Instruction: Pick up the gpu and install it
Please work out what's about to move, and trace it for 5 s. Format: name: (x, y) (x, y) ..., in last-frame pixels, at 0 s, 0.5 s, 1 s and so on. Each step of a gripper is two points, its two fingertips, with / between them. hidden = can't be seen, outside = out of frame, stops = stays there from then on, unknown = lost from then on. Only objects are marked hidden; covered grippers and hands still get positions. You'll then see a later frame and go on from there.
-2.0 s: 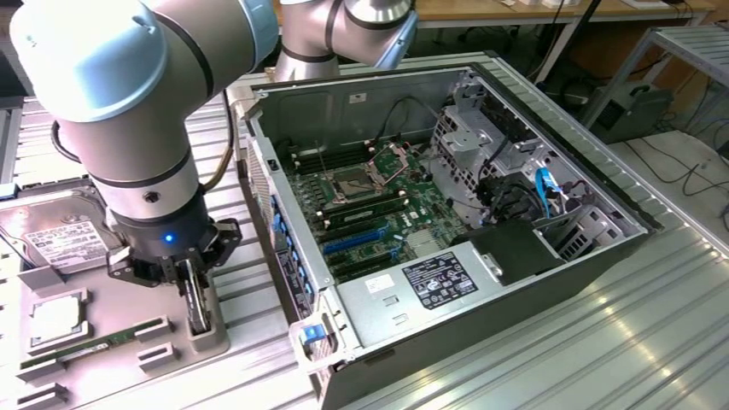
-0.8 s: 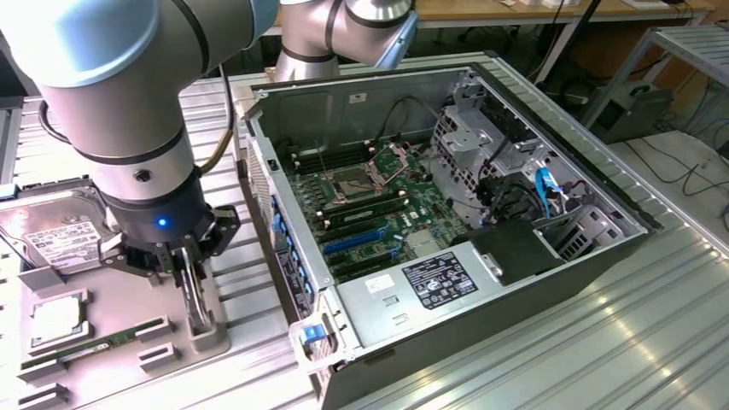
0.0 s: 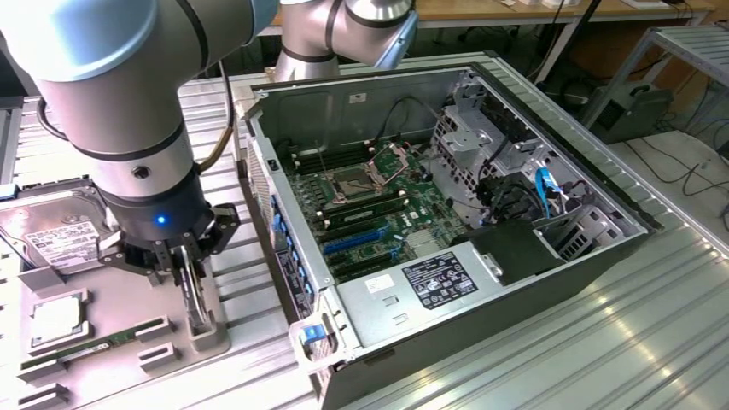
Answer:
gripper: (199, 273)/(182, 279) (198, 273)/(182, 278) (198, 272)/(181, 277) (197, 269)/(180, 274) (197, 268)/(180, 273) (197, 268)/(180, 273) (197, 268)/(180, 273) (196, 266)/(179, 271) (195, 264)/(178, 269) stops

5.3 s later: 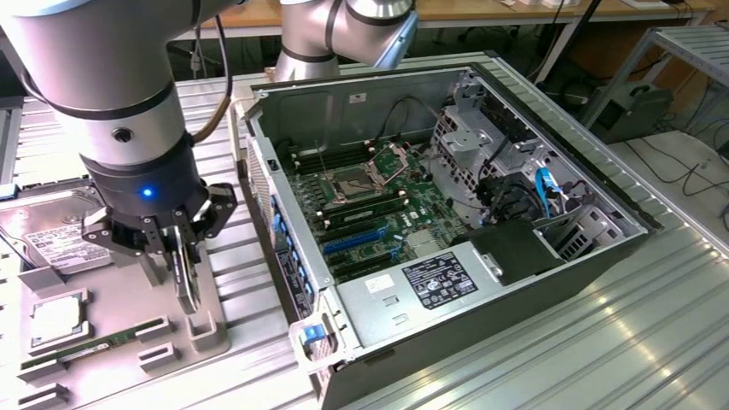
graphics card: (183, 263) (183, 261) (182, 261) (182, 261) (181, 259) (180, 256) (179, 254) (178, 252) (177, 249) (175, 245) (173, 241)
gripper: (194, 259)/(176, 263) (193, 257)/(175, 261) (193, 257)/(175, 261) (193, 257)/(175, 261) (193, 256)/(175, 261) (193, 256)/(175, 261) (191, 252)/(173, 257) (189, 247)/(171, 252) (188, 244)/(169, 249) (187, 240)/(168, 244) (185, 236)/(166, 241)

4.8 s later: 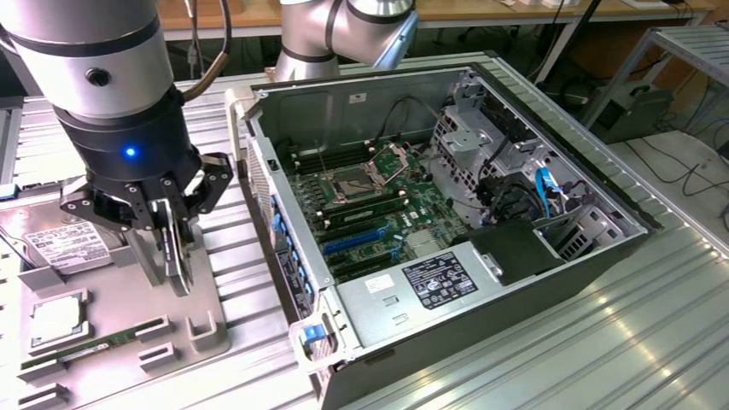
graphics card: (174, 243) (172, 240) (172, 237) (171, 236) (170, 234) (170, 233) (169, 231) (169, 229) (167, 227) (166, 224) (164, 221)
gripper: (186, 238)/(167, 242) (185, 235)/(165, 239) (184, 233)/(165, 238) (184, 231)/(164, 236) (183, 230)/(163, 235) (183, 229)/(163, 233) (182, 227)/(162, 232) (181, 225)/(161, 230) (181, 223)/(160, 228) (180, 220)/(159, 225) (179, 217)/(158, 221)

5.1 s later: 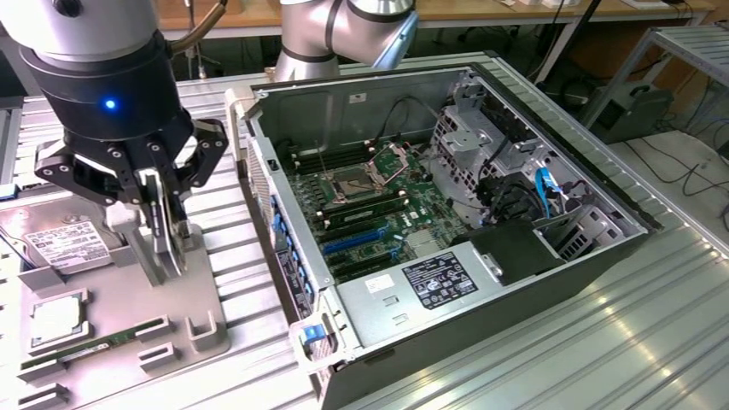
graphics card: (164, 220) (163, 216) (161, 212) (160, 209) (160, 206) (160, 202) (160, 200) (158, 195) (156, 190) (154, 186) (152, 180)
gripper: (178, 216)/(157, 221) (177, 213)/(156, 218) (176, 210)/(155, 215) (175, 206)/(153, 211) (175, 203)/(153, 208) (175, 201)/(153, 205) (175, 198)/(152, 203) (173, 194)/(151, 199) (171, 189)/(149, 194) (170, 185)/(147, 190) (168, 179)/(145, 184)

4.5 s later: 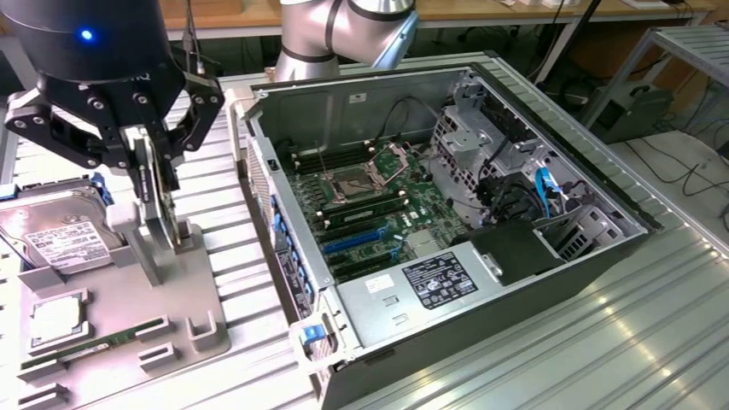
graphics card: (154, 186) (152, 180) (151, 176) (151, 174) (152, 173) (152, 170) (152, 168) (158, 168) (165, 167) (173, 165) (181, 164)
gripper: (170, 185)/(147, 190) (168, 179)/(145, 184) (167, 174)/(143, 179) (169, 172)/(145, 177) (169, 172)/(145, 177) (169, 170)/(145, 175) (168, 169)/(144, 174) (173, 168)/(150, 173) (180, 167)/(157, 171) (188, 165)/(165, 170) (195, 164)/(172, 169)

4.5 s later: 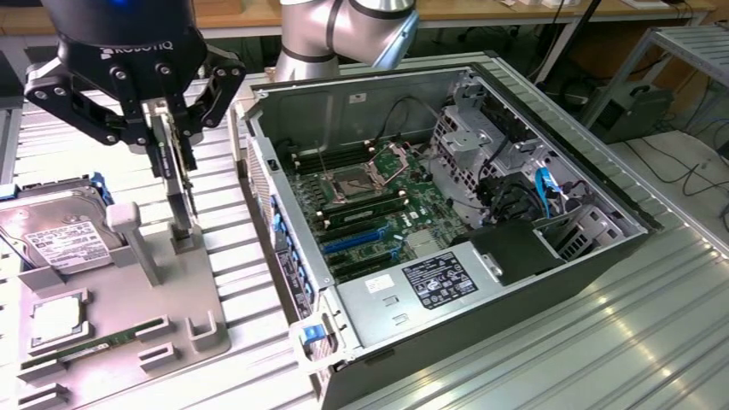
graphics card: (173, 165) (181, 164) (189, 163) (197, 161) (205, 160) (215, 158) (224, 156) (232, 155) (241, 153) (247, 152) (257, 150)
gripper: (188, 165)/(165, 170) (195, 164)/(172, 169) (202, 163)/(179, 167) (208, 161)/(186, 166) (215, 160)/(194, 165) (223, 159)/(202, 163) (231, 157)/(210, 162) (238, 156)/(217, 160) (246, 155)/(225, 159) (253, 153)/(233, 158) (263, 152)/(243, 156)

